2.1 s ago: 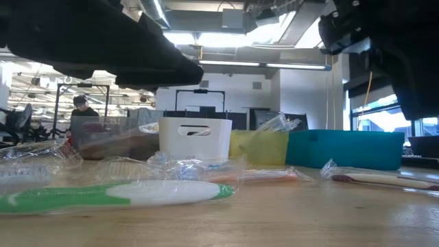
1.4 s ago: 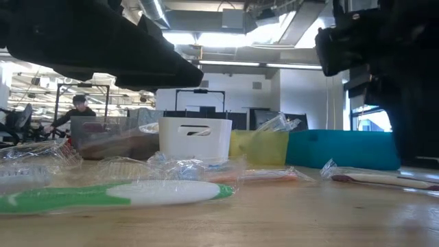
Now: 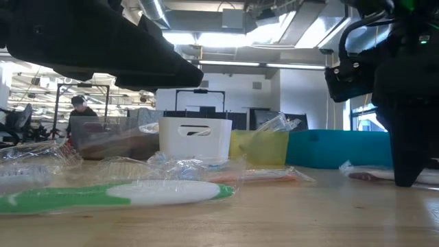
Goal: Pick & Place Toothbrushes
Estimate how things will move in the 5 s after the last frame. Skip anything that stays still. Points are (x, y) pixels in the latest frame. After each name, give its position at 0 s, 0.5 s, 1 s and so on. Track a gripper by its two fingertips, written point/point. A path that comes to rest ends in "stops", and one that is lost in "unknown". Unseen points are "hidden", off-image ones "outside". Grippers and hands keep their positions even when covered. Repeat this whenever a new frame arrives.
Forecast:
wrapped maroon and white toothbrush: (399, 176) (370, 111) (340, 46) (302, 8) (271, 10) (267, 11) (250, 19) (214, 35) (209, 63) (207, 79) (206, 95)
robot's left gripper: (197, 79)/(176, 66) (204, 78)/(186, 70) (224, 11)/outside outside outside outside outside (220, 11)/(221, 9) (214, 64)/(215, 63) (210, 100)/(211, 99) (212, 112)/(213, 111)
robot's right gripper: (410, 194)/(408, 192) (390, 180)/(389, 180) outside outside outside outside outside outside outside outside outside

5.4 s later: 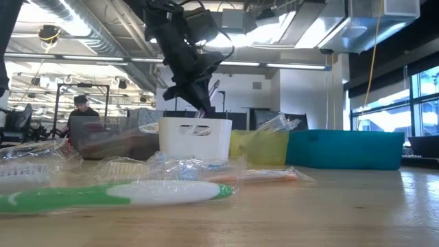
wrapped maroon and white toothbrush: (204, 108) (199, 122) (195, 130) stops
robot's left gripper: (208, 114)/(209, 113) (205, 116)/(209, 114) (205, 104)/(212, 98) (171, 33)/(174, 22) (76, 32)/(76, 22) outside outside outside outside outside outside

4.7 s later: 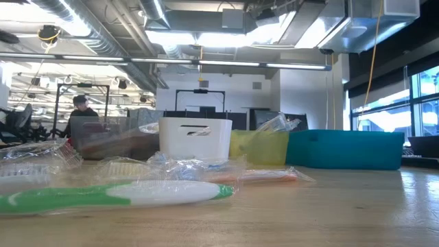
wrapped teal and white toothbrush: hidden hidden hidden hidden hidden hidden (12, 133) (27, 99) (51, 41) (65, 7) hidden
robot's left gripper: outside outside outside outside outside outside outside (26, 92)/(25, 92) outside outside outside

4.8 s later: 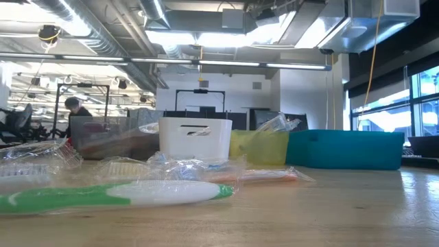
wrapped teal and white toothbrush: hidden hidden hidden hidden hidden hidden hidden (204, 29) (248, 34) (292, 39) (323, 48)
robot's right gripper: outside outside outside outside outside outside outside outside outside (277, 8)/(278, 7) (318, 7)/(319, 7)

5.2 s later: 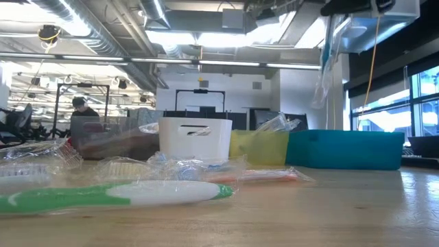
wrapped teal and white toothbrush: (328, 54) (283, 25) (269, 47) (252, 78) (244, 93) (243, 107) (255, 117) (249, 126) stops
robot's right gripper: (323, 11)/(324, 12) outside (286, 9)/(286, 10) (260, 47)/(261, 47) (245, 62)/(246, 62) (244, 77)/(245, 78) (240, 83)/(249, 85) (236, 45)/(248, 52) outside outside (299, 5)/(268, 24)

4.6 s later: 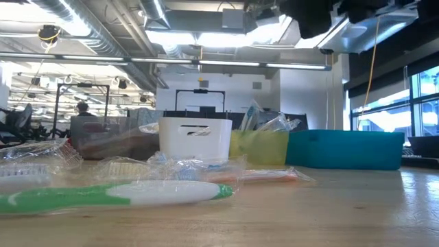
wrapped orange and white toothbrush: (211, 174) (211, 174) (211, 174) (211, 174) (215, 174) (234, 154) (267, 100) (300, 46) hidden hidden hidden
wrapped blue and white toothbrush: (200, 168) (200, 168) (200, 168) (200, 168) (201, 168) (209, 160) (228, 138) (246, 117) (232, 135) (203, 170) (203, 170)
robot's right gripper: outside/(282, 6) (290, 22)/(261, 37) (293, 123)/(270, 122) (283, 161)/(259, 156) (278, 192)/(257, 182) (275, 191)/(273, 191) (323, 169)/(320, 168) (348, 68)/(346, 68) outside outside outside

